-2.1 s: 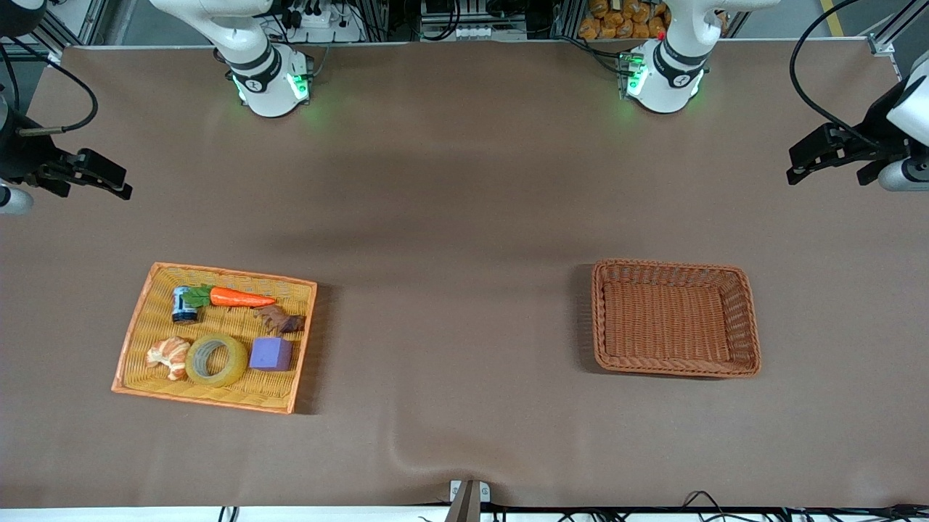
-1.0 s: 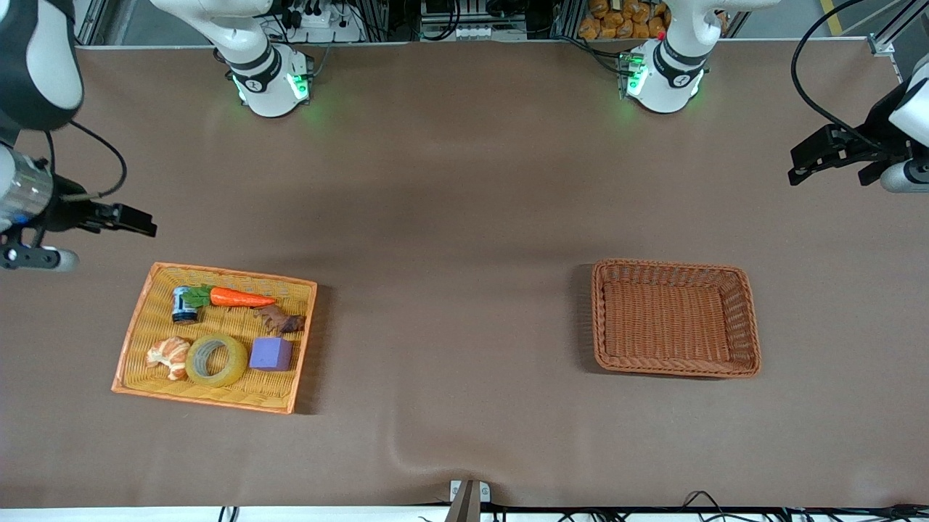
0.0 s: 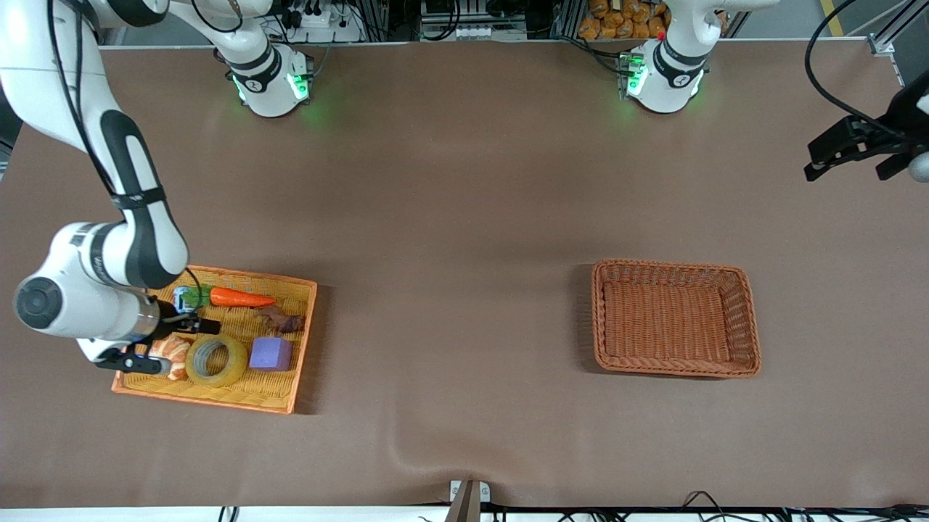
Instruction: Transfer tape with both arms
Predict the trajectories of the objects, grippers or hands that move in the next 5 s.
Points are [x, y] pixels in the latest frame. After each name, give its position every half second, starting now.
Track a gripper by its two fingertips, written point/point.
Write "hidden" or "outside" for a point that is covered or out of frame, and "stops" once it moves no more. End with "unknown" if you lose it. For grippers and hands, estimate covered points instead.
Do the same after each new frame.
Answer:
yellow tape roll: [216, 361] [216, 361] [216, 361] [223, 363] [225, 364] [225, 364] [225, 364] [224, 363] [218, 360] [213, 356] [331, 317]
robot's left gripper: [810, 176]/[875, 174] [829, 176]/[895, 173] [820, 169]/[885, 166] [826, 160]/[892, 157] [827, 159]/[893, 156] [830, 154]/[897, 151] [821, 154]/[888, 152] [807, 155]/[874, 155] [796, 155]/[863, 156] [792, 157]/[858, 158] [786, 162]/[852, 163]
robot's right gripper: [178, 322]/[217, 326] [197, 332]/[235, 335] [191, 339]/[229, 343] [207, 346]/[246, 347] [199, 355]/[239, 356] [213, 357]/[253, 354] [221, 360]/[258, 357] [233, 360]/[242, 360] [222, 362]/[231, 362] [218, 352]/[228, 352] [355, 302]/[366, 302]

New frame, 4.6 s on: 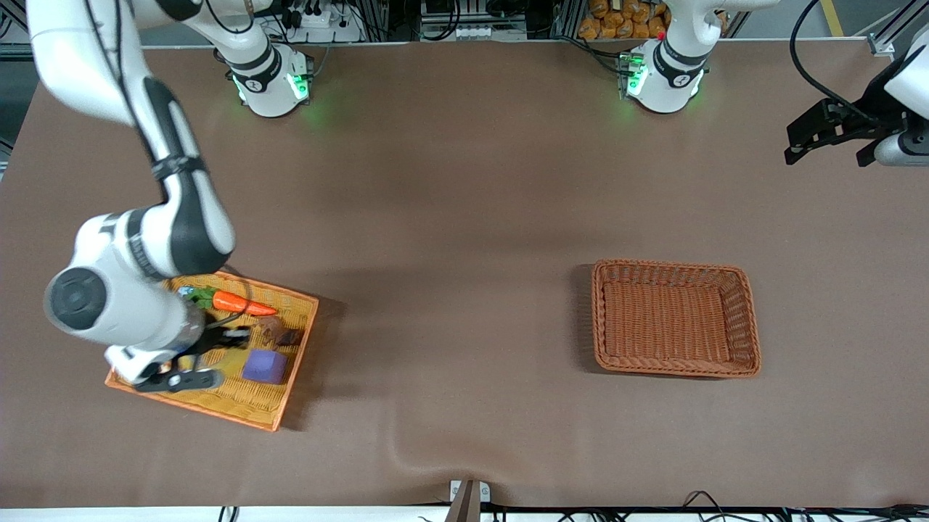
yellow tape roll: [212, 355] [370, 304] [462, 271] [472, 270] [472, 270] [472, 270] [472, 270] [472, 270] [472, 270] [472, 271] [476, 277]
robot's left gripper: [790, 159]/[856, 160] [784, 162]/[849, 164] [776, 163]/[840, 166] [766, 164]/[829, 167] [751, 162]/[814, 166] [655, 176]/[713, 178] [521, 193]/[570, 197] [493, 199]/[536, 202] [474, 228]/[514, 233] [467, 249]/[505, 254] [465, 258]/[499, 263]
robot's right gripper: [239, 342]/[249, 341] [385, 292]/[395, 293] [481, 263]/[490, 266] [454, 276]/[480, 290] [277, 309]/[322, 318] [185, 287]/[235, 285] [119, 239]/[176, 234] [85, 214]/[145, 206] [67, 204]/[130, 197] stops

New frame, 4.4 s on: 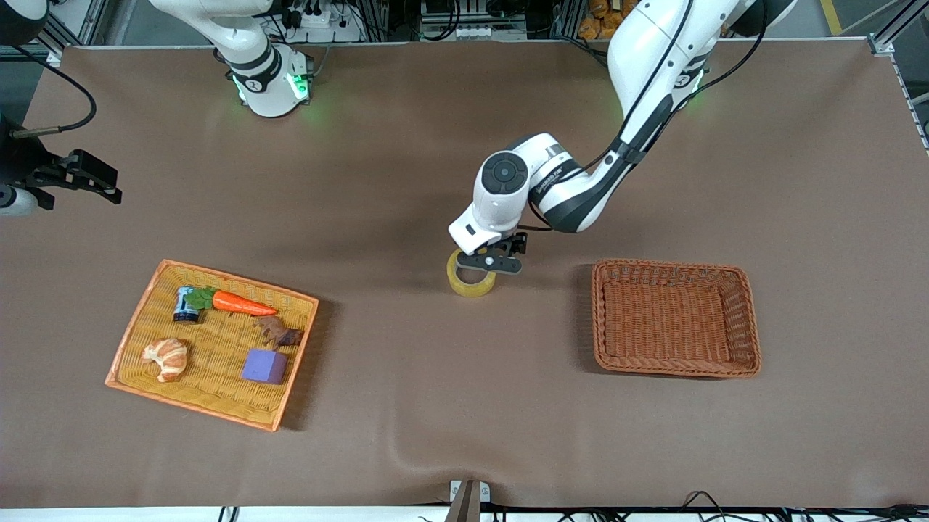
yellow tape roll: [472, 270] [476, 276] [479, 282] [528, 299] [668, 319] [686, 311] [693, 312] stops
robot's left gripper: [468, 246]/[506, 252] [464, 257]/[500, 262] [480, 268]/[492, 270] [539, 307]/[549, 307] [697, 320]/[706, 320] [702, 313]/[717, 313] [746, 295]/[799, 290] [799, 226]/[865, 213] [791, 220]/[856, 208] [784, 202]/[847, 191] [776, 188]/[840, 191]
robot's right gripper: [55, 204]/[118, 198] [61, 204]/[123, 197] [54, 203]/[116, 197] [20, 189]/[84, 187] [20, 190]/[84, 187] [24, 193]/[88, 191] [33, 184]/[94, 188] [24, 191]/[86, 196] [30, 193]/[93, 197] [24, 191]/[86, 196] [22, 189]/[84, 194]

